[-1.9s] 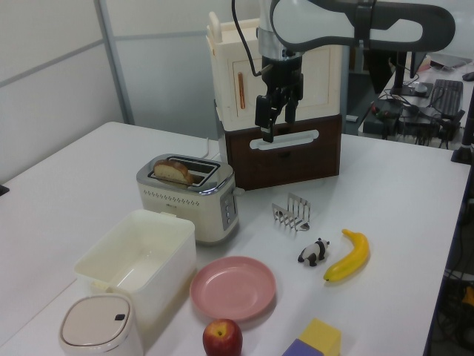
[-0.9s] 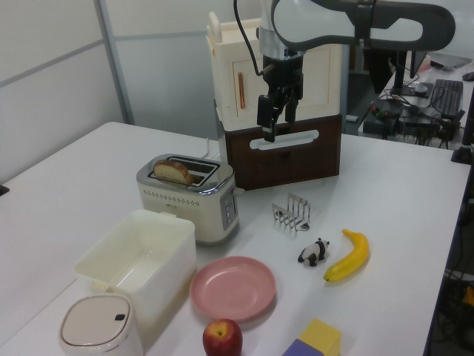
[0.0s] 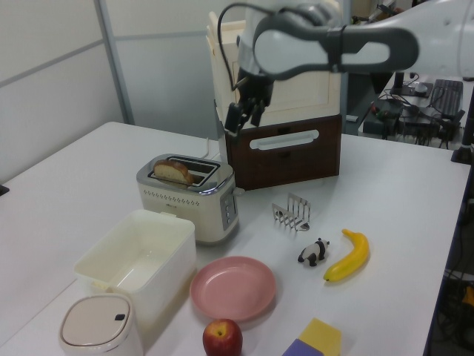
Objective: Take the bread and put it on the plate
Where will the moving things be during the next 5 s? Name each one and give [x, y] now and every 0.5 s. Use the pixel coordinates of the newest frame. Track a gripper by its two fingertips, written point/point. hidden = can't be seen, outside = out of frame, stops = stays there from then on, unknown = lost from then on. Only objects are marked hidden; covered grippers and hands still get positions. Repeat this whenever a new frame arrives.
slice of bread: [176, 188] [176, 188] [176, 188] [176, 188] [176, 188] [176, 187] [177, 183] [178, 181] [178, 181] [175, 173] [165, 151]
gripper: [255, 125]/[235, 141] [227, 131]/[209, 148] [212, 132]/[195, 151] [197, 152]/[182, 173] [194, 158]/[179, 179] [198, 153]/[184, 171] [197, 156]/[187, 169] [191, 162]/[190, 165] [191, 163]/[190, 164] [186, 153]/[185, 155] [176, 135]/[175, 137]

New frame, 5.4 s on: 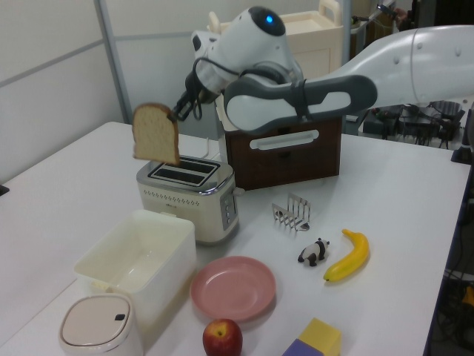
slice of bread: [156, 133] [179, 129] [207, 135] [232, 163] [236, 198] [243, 214] [250, 220] [249, 224] [243, 231] [238, 242] [234, 251]
gripper: [173, 115]/[172, 117] [187, 100]/[185, 102] [229, 105]/[228, 107] [239, 136]/[239, 138] [239, 170]/[239, 171] [243, 189]/[243, 191] [248, 194]/[248, 196] [245, 197]/[245, 200] [239, 205]/[239, 207] [233, 217]/[233, 219] [229, 225]/[229, 227]

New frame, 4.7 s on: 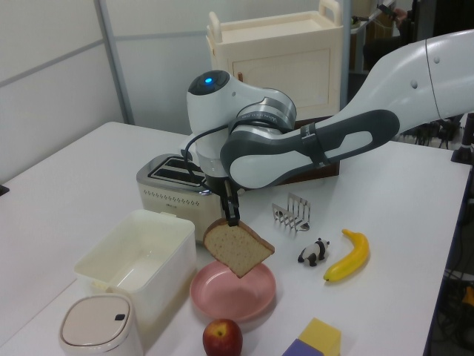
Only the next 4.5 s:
slice of bread: [237, 247] [232, 254] [232, 257] [231, 260] [231, 260] [221, 262] [217, 283] [218, 287] stops
gripper: [232, 220]/[233, 222] [227, 227]/[227, 229] [227, 227]/[228, 230] [225, 233]/[225, 236] [225, 231]/[226, 234] [226, 214]/[230, 239] [231, 191]/[234, 220] [252, 155]/[250, 181] [295, 87]/[281, 100] [276, 105]/[258, 116]

